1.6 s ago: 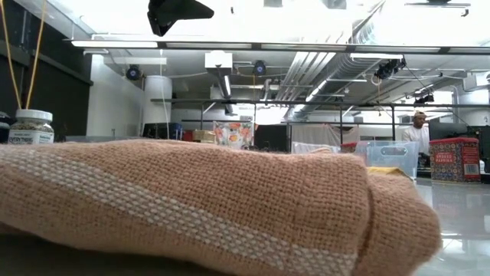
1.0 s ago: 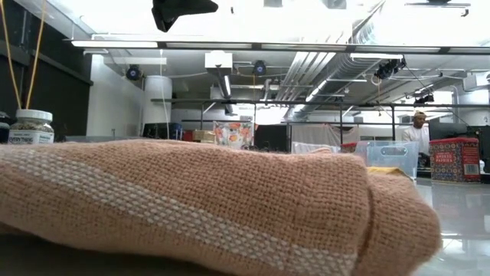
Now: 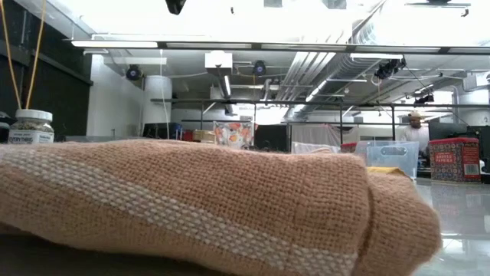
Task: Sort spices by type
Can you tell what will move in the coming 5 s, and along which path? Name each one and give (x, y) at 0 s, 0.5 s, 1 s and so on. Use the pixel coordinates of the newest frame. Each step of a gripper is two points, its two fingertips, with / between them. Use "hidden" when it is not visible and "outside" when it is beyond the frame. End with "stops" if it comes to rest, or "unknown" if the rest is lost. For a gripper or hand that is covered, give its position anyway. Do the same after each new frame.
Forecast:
robot's left gripper: outside outside outside outside outside outside (216, 115)/(210, 112) (237, 122)/(232, 114) (233, 68)/(233, 56) (230, 91)/(230, 91) (227, 95)/(227, 95)

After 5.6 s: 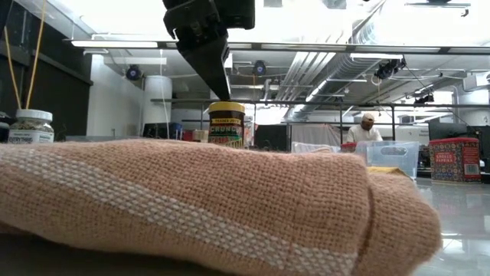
yellow-lidded chili onion jar: (226, 135) (250, 135) (259, 136) (259, 136) (267, 136) (306, 137) (345, 137) (377, 138) stops
robot's left gripper: (226, 101)/(226, 101) (249, 104)/(249, 104) (299, 100)/(299, 100) (231, 97)/(231, 97) (225, 151)/(225, 151) (256, 161)/(256, 161) (338, 147)/(338, 147) (261, 80)/(261, 80) (203, 3)/(203, 3) (201, 3)/(201, 3) outside
robot's right gripper: outside outside outside outside outside outside outside (352, 26)/(375, 45) (347, 99)/(376, 105) (350, 118)/(381, 119) (356, 132)/(382, 130)

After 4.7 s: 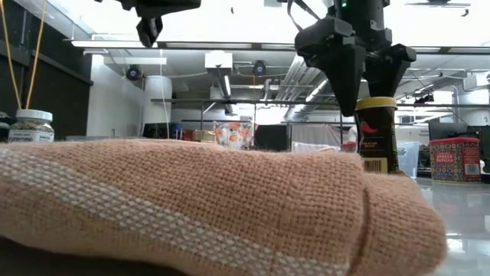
yellow-lidded chili onion jar: (377, 138) (377, 138) (419, 50) hidden hidden hidden hidden hidden hidden hidden hidden
robot's left gripper: (201, 4)/(201, 4) outside (205, 4)/(205, 4) (208, 10)/(208, 10) (209, 14)/(209, 14) (209, 15)/(209, 13) (208, 18)/(209, 10) (207, 22)/(208, 14) (208, 19)/(209, 12) (209, 15)/(210, 8) (211, 9)/(212, 1)
robot's right gripper: (349, 118)/(380, 120) (357, 136)/(378, 134) (402, 27)/(413, 44) outside outside outside outside outside outside outside outside

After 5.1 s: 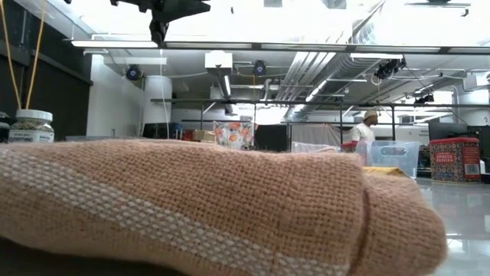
robot's left gripper: (211, 8)/outside (203, 8)/outside (113, 43)/(104, 9) outside outside outside outside outside outside outside outside
robot's right gripper: outside outside outside (405, 4)/(405, 4) (401, 5)/(401, 5) (400, 4)/(400, 4) (400, 4)/(400, 4) (397, 4)/(397, 4) stops

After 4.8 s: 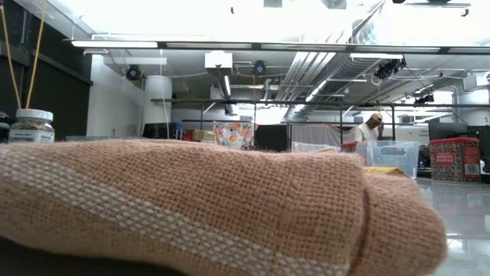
gold-lidded spice jar: hidden (44, 40) (130, 86) (148, 117) (162, 141) (135, 142) (124, 144) stops
robot's left gripper: outside (64, 43)/(40, 22) (139, 75)/(145, 79) (135, 111)/(146, 115) (158, 128)/(171, 130) (130, 128)/(141, 133) (115, 133)/(130, 136) (118, 129)/(137, 132) (182, 95)/(196, 90) (202, 114)/(215, 112) (197, 133)/(210, 132)
robot's right gripper: (396, 4)/(396, 4) (372, 8)/(372, 8) (289, 21)/(289, 21) (286, 50)/(286, 50) (283, 54)/(283, 54) (279, 51)/(279, 51) (278, 53)/(278, 53) (274, 62)/(274, 62) (283, 49)/(283, 49) (286, 51)/(286, 51) (288, 53)/(288, 53)

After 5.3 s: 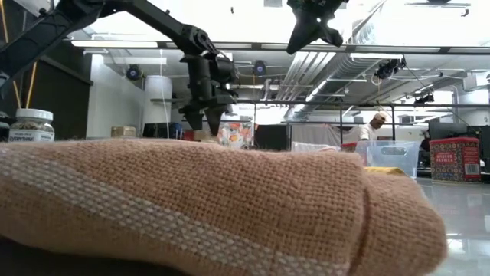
gold-lidded spice jar: (204, 149) (204, 145) (201, 107) (149, 107) (144, 137) (145, 145) stops
robot's left gripper: (199, 137)/(213, 136) (202, 144)/(215, 143) (200, 106)/(209, 103) (143, 96)/(156, 96) (138, 127)/(153, 127) (135, 133)/(155, 133) (154, 108)/(171, 106) (166, 126)/(166, 126) (155, 134)/(155, 134) (186, 103)/(186, 103) (224, 49)/(224, 49)
robot's right gripper: (288, 53)/(288, 53) (288, 53)/(288, 53) (289, 53)/(289, 53) (289, 54)/(289, 54) (287, 53)/(287, 53) (287, 53)/(287, 53) (287, 53)/(287, 53) (288, 54)/(288, 54) (288, 54)/(288, 54) (301, 38)/(301, 38) (345, 40)/(345, 40)

